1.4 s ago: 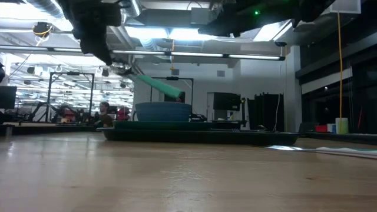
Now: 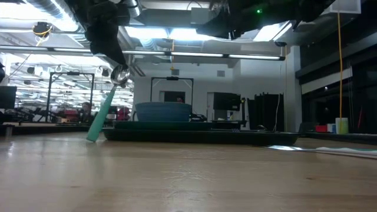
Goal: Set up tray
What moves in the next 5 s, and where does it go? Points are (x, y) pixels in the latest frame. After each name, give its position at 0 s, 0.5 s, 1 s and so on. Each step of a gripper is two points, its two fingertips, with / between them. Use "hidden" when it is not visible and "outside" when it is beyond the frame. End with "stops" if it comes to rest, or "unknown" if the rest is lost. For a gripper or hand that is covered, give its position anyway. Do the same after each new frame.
spoon with green handle: (108, 102) (93, 112) (79, 122) (70, 128) (70, 128) (70, 128) (70, 128) (70, 128) (70, 128) (69, 126) (66, 121)
robot's left gripper: (123, 63)/(123, 63) (124, 61)/(124, 61) (124, 61)/(124, 61) (109, 67)/(110, 64) (97, 88)/(99, 86) (91, 105)/(94, 104) (86, 119)/(89, 121) (88, 123)/(91, 124) (88, 124)/(91, 126) (87, 131)/(90, 133) (85, 132)/(86, 132)
robot's right gripper: (197, 32)/(197, 32) (197, 33)/(197, 33) (197, 34)/(198, 35) (200, 46)/(201, 46) stops

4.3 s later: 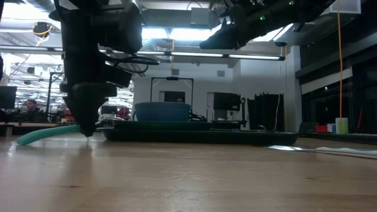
spoon with green handle: (70, 128) (67, 123) (75, 105) (120, 37) (151, 32) (174, 34) (176, 30) stops
robot's left gripper: (86, 132)/(89, 134) (86, 132)/(87, 133) (94, 111)/(94, 111) (130, 39)/(130, 38) (162, 16)/(161, 15) (180, 24)/(180, 24) (182, 15)/(181, 14) stops
robot's right gripper: (201, 46)/(201, 47) (201, 46)/(201, 47) (201, 46)/(201, 47) (201, 46)/(201, 46) (196, 30)/(196, 30) (195, 25)/(195, 26) (192, 17)/(194, 23) (182, 22)/(184, 28) (174, 25)/(177, 32) (172, 24)/(175, 30) (174, 27)/(175, 28)

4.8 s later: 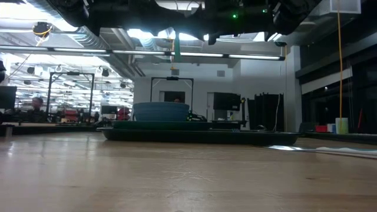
spoon with green handle: (177, 29) (177, 29) (184, 25) (190, 27) (208, 46) (228, 60) (235, 77) (240, 91) (239, 112) (235, 124) (233, 127)
robot's left gripper: (183, 17)/(183, 16) (183, 18)/(182, 15) (166, 15)/(162, 7) (141, 13)/(141, 13) (119, 15)/(119, 15) stops
robot's right gripper: (173, 26)/(175, 28) (174, 27)/(175, 29) (180, 20)/(181, 22) (186, 24)/(188, 26) (201, 42)/(203, 43) (225, 60)/(229, 61) (230, 79)/(233, 80) (238, 92)/(242, 93) (235, 116)/(238, 117) (234, 130)/(237, 131) (232, 132)/(236, 133)

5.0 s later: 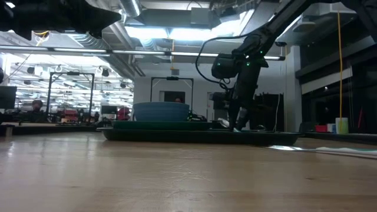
robot's left gripper: (119, 16)/(119, 16) (119, 16)/(119, 16) (119, 16)/(119, 16) (119, 16)/(119, 16) (119, 16)/(119, 16) (119, 16)/(119, 16) (119, 16)/(119, 16) (119, 16)/(119, 16) (119, 16)/(119, 16) (119, 16)/(119, 16) (124, 29)/(124, 29)
robot's right gripper: (232, 132)/(235, 133) (234, 132)/(241, 134) (233, 132)/(238, 133) (233, 132)/(238, 133) (233, 132)/(238, 133) (233, 132)/(238, 133) (229, 131)/(237, 133) (227, 123)/(237, 126) (226, 87)/(233, 90) (209, 74)/(213, 76) (229, 86)/(230, 87)

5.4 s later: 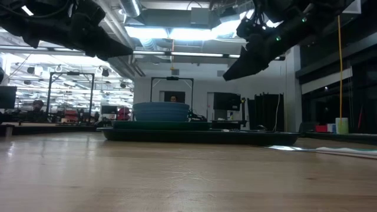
knife with white and green handle: (323, 151) (323, 151) (323, 151) (323, 151) (323, 151) (323, 151) (323, 151) (323, 151) (323, 151) (321, 150) (317, 139)
robot's right gripper: (224, 78)/(225, 79) (232, 63)/(232, 63) (257, 60)/(257, 60) (302, 58)/(302, 58) (336, 65)/(336, 66) (336, 70)/(335, 75) (346, 116)/(346, 118) (334, 138)/(335, 137) (329, 157)/(327, 153) (328, 155)/(329, 153) (329, 154)/(329, 153)

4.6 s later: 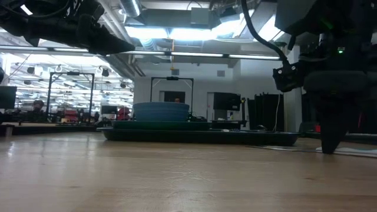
knife with white and green handle: (320, 150) (317, 137) (310, 98) (268, 84) (245, 78) (240, 77) (253, 59) (252, 59) (253, 65) (258, 67) (258, 75)
robot's left gripper: (134, 48)/(134, 48) (134, 48)/(134, 48) (134, 45)/(134, 45) (120, 45)/(120, 45) (108, 43)/(108, 43) (106, 51)/(106, 51) (106, 53)/(106, 53) stops
robot's right gripper: (328, 154)/(329, 153) (327, 152)/(327, 151) (300, 102)/(300, 102) (257, 80)/(257, 80) (233, 70)/(233, 71) (229, 66)/(229, 66) (247, 52)/(247, 53) (250, 56)/(250, 56) (248, 63)/(249, 63) (255, 65)/(256, 65) (262, 72)/(263, 72)

